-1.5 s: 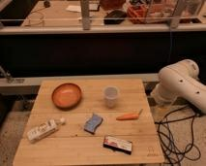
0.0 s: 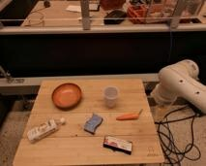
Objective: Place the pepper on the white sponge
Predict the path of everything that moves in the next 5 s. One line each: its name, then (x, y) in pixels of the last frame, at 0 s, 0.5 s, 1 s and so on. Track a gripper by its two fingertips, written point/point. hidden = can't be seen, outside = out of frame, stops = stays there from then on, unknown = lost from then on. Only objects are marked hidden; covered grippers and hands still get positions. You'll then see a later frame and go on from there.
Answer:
orange pepper: (129, 117) (129, 117) (129, 117) (129, 117) (129, 117) (129, 117) (128, 116) (127, 115) (117, 114) (103, 113) (99, 112)
robot's right gripper: (159, 120)/(153, 97) (146, 115)/(141, 94) (142, 116)/(137, 97) (136, 117)/(133, 99) (130, 121)/(127, 103) (130, 122)/(126, 104) (126, 121)/(124, 109) (123, 115)/(122, 113) (112, 113)/(112, 112) (99, 112)/(98, 111) (95, 112)/(95, 111)

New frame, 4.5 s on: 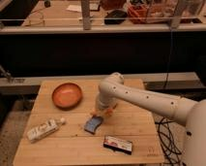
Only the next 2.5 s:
orange pepper: (103, 113) (99, 112) (97, 113) (97, 113) stops
robot's right gripper: (99, 112)/(98, 111) (95, 112)/(95, 111) (94, 113)/(93, 111) (93, 113)/(92, 112) (93, 115)/(92, 112) (94, 118)/(90, 111)

